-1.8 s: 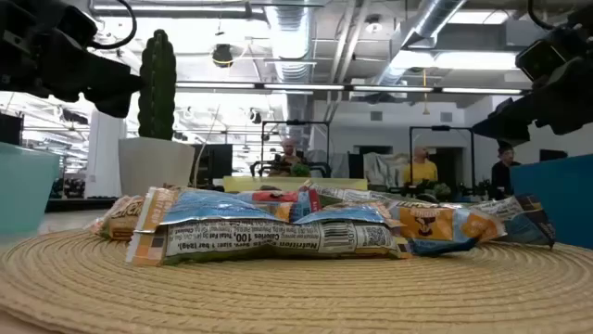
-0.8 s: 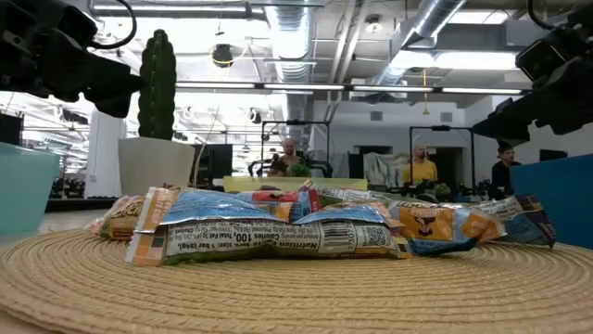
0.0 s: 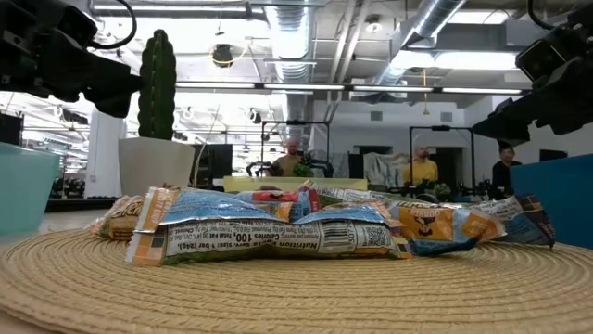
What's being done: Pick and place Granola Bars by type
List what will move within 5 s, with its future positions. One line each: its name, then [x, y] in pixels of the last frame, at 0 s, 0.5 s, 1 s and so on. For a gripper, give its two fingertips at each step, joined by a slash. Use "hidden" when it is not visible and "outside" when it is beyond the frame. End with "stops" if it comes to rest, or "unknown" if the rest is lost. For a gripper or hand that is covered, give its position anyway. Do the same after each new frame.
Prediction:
robot's left gripper: [145, 84]/[130, 74] [145, 86]/[131, 71] [147, 92]/[139, 73] [155, 96]/[148, 82] [209, 69]/[204, 59] [280, 70]/[275, 67] [306, 81]/[301, 80] [283, 141]/[275, 145] [270, 197]/[262, 206] [270, 196]/[263, 205] [257, 209]/[250, 218]

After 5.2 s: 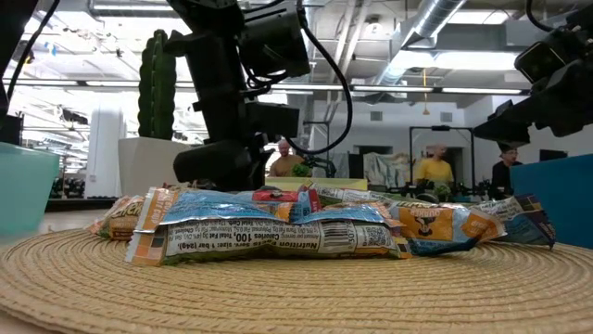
blue granola bar with red ends: hidden hidden [352, 113] hidden hidden [269, 7] [159, 3] hidden hidden hidden [15, 51]
robot's left gripper: [258, 210]/[251, 217] [260, 211]/[258, 213] [327, 128]/[328, 129] outside outside outside outside outside [31, 9]/[25, 3] outside outside

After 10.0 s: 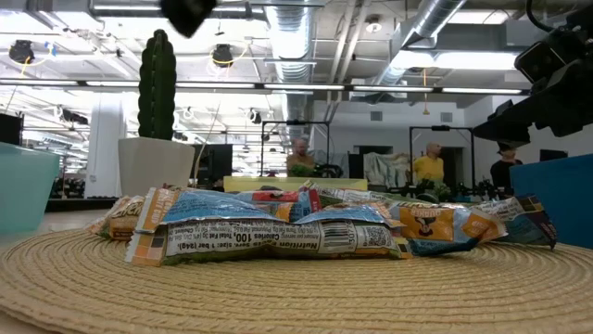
blue granola bar with red ends: [252, 205] [252, 205] [252, 205] [252, 205] [247, 206] [247, 205] [260, 197] [304, 164] [369, 15] hidden [301, 2]
robot's left gripper: outside [302, 18]/outside [247, 102]/[238, 93] [223, 183]/[209, 180] [213, 213]/[198, 213] [207, 213]/[207, 213] [227, 202]/[227, 202] [284, 158]/[284, 158] outside outside outside

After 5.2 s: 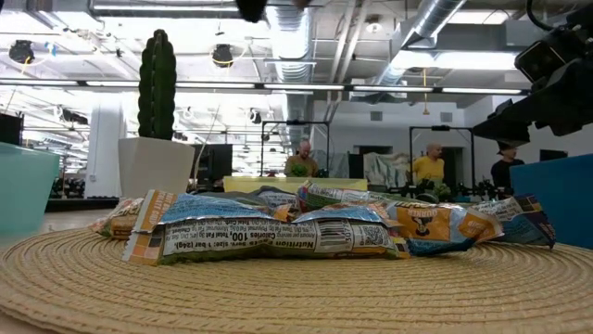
blue granola bar with red ends: [301, 2] [167, 9] [79, 18] [45, 27] [19, 42] hidden hidden hidden hidden hidden hidden
robot's left gripper: outside outside outside [51, 8]/[51, 8] outside outside outside outside outside outside outside

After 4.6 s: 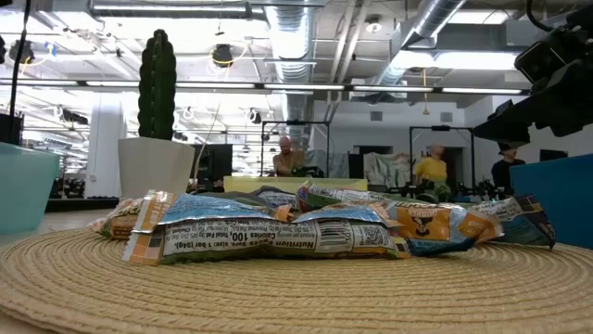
green and white granola bar with red ends: [375, 202] [375, 202] [375, 202] [375, 202] [375, 202] [375, 202] [375, 202] [375, 202] [378, 203] [378, 207] [391, 202]
robot's left gripper: outside outside outside outside outside outside [383, 9]/outside [375, 131]/[378, 121] [366, 190]/[369, 191] [360, 194]/[359, 199] [350, 203]/[349, 207]

